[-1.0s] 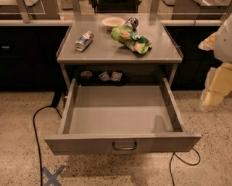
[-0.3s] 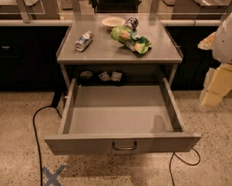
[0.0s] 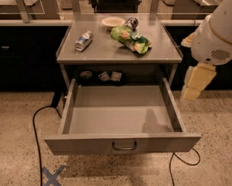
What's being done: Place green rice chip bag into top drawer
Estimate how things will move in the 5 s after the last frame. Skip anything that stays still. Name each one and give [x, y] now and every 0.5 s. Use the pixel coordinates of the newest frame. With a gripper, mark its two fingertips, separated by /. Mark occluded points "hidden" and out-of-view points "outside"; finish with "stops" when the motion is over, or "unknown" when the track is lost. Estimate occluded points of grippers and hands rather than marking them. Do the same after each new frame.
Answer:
green rice chip bag: [131, 40] [131, 40] [131, 40] [131, 40] [131, 40] [131, 40] [131, 40] [131, 40] [130, 41] [131, 44] [133, 47]
robot gripper: [186, 102]/[182, 44] [156, 82]/[158, 31] [135, 62]/[142, 21] [130, 54]/[139, 17] [129, 50]/[138, 16] [128, 50]/[136, 17] [122, 51]/[130, 19] [118, 51]/[125, 23] [117, 49]/[123, 26] [120, 44]/[123, 32] [125, 42]/[127, 34]

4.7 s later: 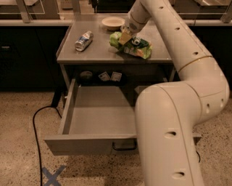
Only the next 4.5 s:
green rice chip bag: [131, 45] [134, 47] [137, 50] [127, 73] [120, 92] [118, 98] [119, 102] [121, 104] stops
robot gripper: [121, 43]/[123, 34] [127, 41]/[129, 35] [134, 40]/[134, 35] [123, 64]/[124, 60] [116, 85]/[117, 80] [113, 92]/[114, 87] [113, 96]/[113, 92] [113, 99]/[113, 94] [113, 100]/[113, 94] [113, 102]/[114, 93]

